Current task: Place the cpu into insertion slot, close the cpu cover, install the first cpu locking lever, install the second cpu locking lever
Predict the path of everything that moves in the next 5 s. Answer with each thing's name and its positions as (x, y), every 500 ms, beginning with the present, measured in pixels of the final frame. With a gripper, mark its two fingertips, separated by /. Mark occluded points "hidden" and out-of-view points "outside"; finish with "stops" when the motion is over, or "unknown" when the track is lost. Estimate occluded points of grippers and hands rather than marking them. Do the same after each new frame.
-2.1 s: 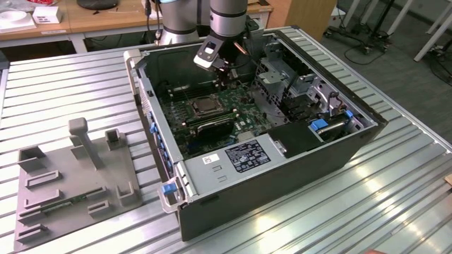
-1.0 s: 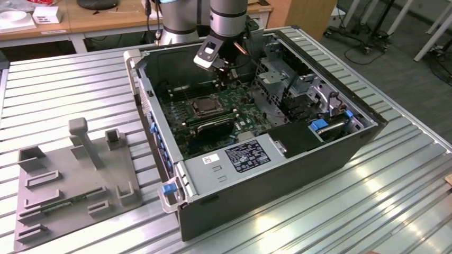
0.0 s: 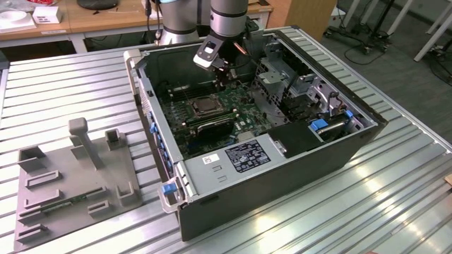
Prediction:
gripper: (222, 92)/(222, 92) (222, 92)/(222, 92) (219, 93)/(219, 93) (219, 94)/(218, 93) (218, 94)/(218, 93) (217, 94)/(217, 94) (217, 94)/(217, 94) (217, 94)/(217, 94) (216, 95)/(216, 94) (213, 96)/(213, 96) (211, 98)/(211, 97)

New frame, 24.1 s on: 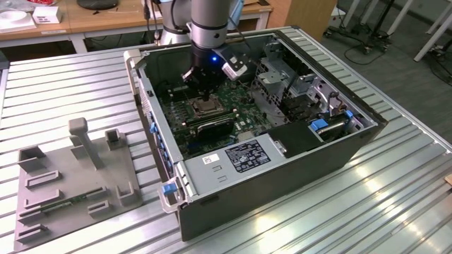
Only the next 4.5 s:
gripper: (205, 100)/(205, 100) (203, 102)/(203, 102) (201, 103)/(201, 103) (199, 104)/(199, 104) stops

